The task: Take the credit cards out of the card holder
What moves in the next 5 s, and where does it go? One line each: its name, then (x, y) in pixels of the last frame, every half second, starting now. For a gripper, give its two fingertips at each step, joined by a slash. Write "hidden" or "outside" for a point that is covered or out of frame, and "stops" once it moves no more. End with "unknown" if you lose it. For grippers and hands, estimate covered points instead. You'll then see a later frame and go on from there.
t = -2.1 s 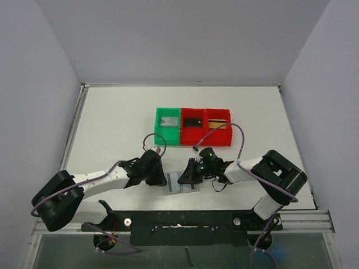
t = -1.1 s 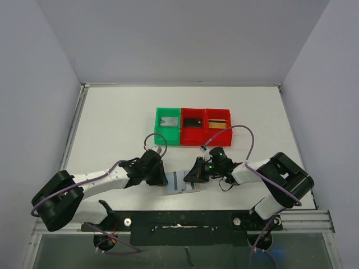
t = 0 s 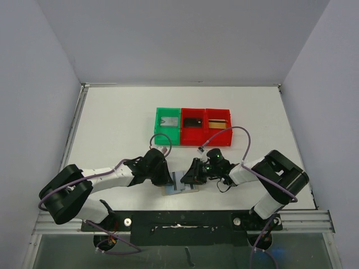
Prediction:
silver card with black stripe: (178, 180) (178, 179) (186, 170) (191, 154) hidden hidden hidden hidden hidden hidden hidden
robot's left gripper: (173, 183)/(173, 183) (173, 183)/(173, 183) (170, 182)/(171, 182) (157, 166)/(168, 165) (121, 151)/(135, 146) (112, 149)/(127, 144) (110, 148)/(125, 143) (110, 147)/(125, 142) (111, 147)/(126, 143) (113, 147)/(128, 143) (115, 147)/(130, 143)
robot's right gripper: (181, 181)/(182, 182) (179, 180)/(179, 180) (186, 175)/(186, 175) (195, 152)/(195, 152) (186, 136)/(186, 136) (172, 118)/(172, 118) (170, 118)/(170, 118) (171, 118)/(171, 117) (170, 122)/(171, 118) (170, 122)/(172, 116) (170, 123)/(173, 115)

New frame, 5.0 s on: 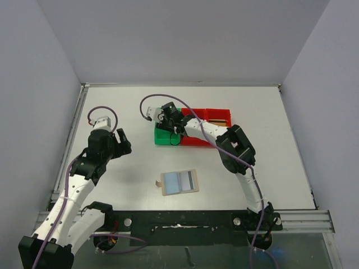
robot's left gripper: (115, 147)/(130, 143) (116, 148)/(131, 144) (123, 147)/(137, 145) (149, 151)/(159, 150) (172, 165)/(180, 164) (176, 173)/(181, 171) (177, 177)/(182, 176) (176, 183)/(180, 182) stops
robot's right gripper: (170, 123)/(173, 115) (168, 119)/(174, 110) (189, 124)/(207, 120) (193, 153)/(207, 157) (189, 169)/(198, 173) (189, 175)/(194, 177) (190, 180)/(193, 181) (190, 180)/(191, 181) (189, 181)/(190, 181) (189, 180)/(190, 181) (186, 180)/(187, 180)

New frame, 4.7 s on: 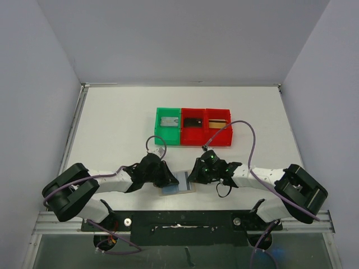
silver card with black stripe: (183, 181) (182, 181) (181, 180) (180, 181) (179, 181) (178, 181) (178, 182) (177, 182) (176, 182) stops
robot's left gripper: (179, 182)/(179, 182) (177, 182)/(177, 182) (177, 182)/(178, 182) (174, 182)/(176, 181) (174, 184)/(174, 183) (175, 183)/(176, 183) (175, 183)/(175, 183) (173, 184)/(173, 184) (170, 186)/(170, 186) stops
robot's right gripper: (188, 180)/(190, 180) (185, 179)/(186, 179) (184, 178)/(185, 179) (184, 178)/(185, 179) (182, 178)/(183, 179) (182, 178)/(183, 178) (182, 178)/(183, 178) (183, 178)/(184, 178) (183, 178)/(184, 178) (182, 180)/(185, 180) (178, 182)/(181, 183)

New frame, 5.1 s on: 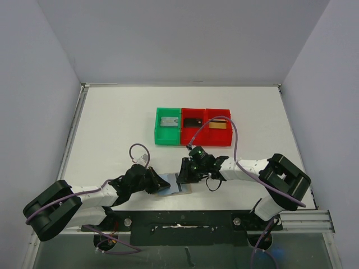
silver card with black stripe: (173, 183) (170, 181) (167, 179) (165, 176) (169, 167) (171, 160) (175, 157) (177, 158) (178, 157) (179, 157) (181, 151)
robot's left gripper: (170, 185)/(170, 185) (171, 184)/(173, 183) (170, 182)/(170, 182) (163, 177)/(163, 177) (167, 168)/(167, 168) (169, 160)/(169, 160) (173, 158)/(173, 158) (175, 160)/(175, 160) (175, 159)/(175, 159) (176, 159)/(176, 159) (168, 158)/(173, 156)
robot's right gripper: (178, 182)/(181, 183) (178, 183)/(180, 183) (178, 181)/(181, 182) (178, 169)/(186, 169) (185, 161)/(196, 163) (189, 156)/(195, 160) (186, 155)/(190, 157) (180, 156)/(181, 157) (182, 158)/(182, 158) (182, 158)/(182, 158) (185, 151)/(185, 151)

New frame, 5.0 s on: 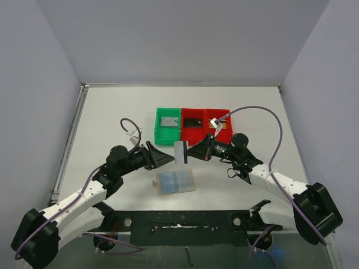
silver card with black stripe: (181, 152) (186, 139) (183, 122) hidden hidden hidden hidden hidden hidden hidden hidden
robot's left gripper: (169, 159)/(174, 157) (135, 146)/(148, 143) (109, 147)/(122, 141) (107, 147)/(120, 141) (105, 145)/(119, 140) (106, 144)/(119, 139) (108, 145)/(121, 139) (109, 145)/(122, 140) (110, 145)/(124, 140) stops
robot's right gripper: (184, 153)/(184, 153) (188, 141)/(188, 141) (187, 120)/(187, 120) (169, 121)/(169, 121) (168, 118)/(168, 118) (169, 118)/(169, 118) (169, 118)/(169, 117) (169, 124)/(170, 121) (170, 122)/(171, 118) (170, 126)/(171, 120) (166, 125)/(170, 115)

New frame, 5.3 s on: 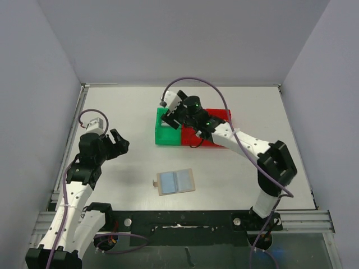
robot's left gripper: (115, 146)/(128, 142) (135, 150)/(146, 148) (163, 172)/(172, 171) (160, 181)/(169, 179) (163, 182)/(170, 180) (157, 182)/(166, 180) (157, 183)/(165, 181) (165, 180)/(169, 179) (158, 178)/(167, 176) (120, 141)/(135, 135) (82, 128)/(97, 117)
robot's right gripper: (168, 117)/(178, 104) (183, 141)/(199, 138) (181, 170)/(190, 172) (181, 177)/(188, 178) (179, 178)/(181, 179) (182, 179)/(182, 179) (181, 178)/(181, 179) (181, 179)/(181, 179) (185, 174)/(190, 175) (216, 131)/(235, 134) (250, 101)/(272, 104)

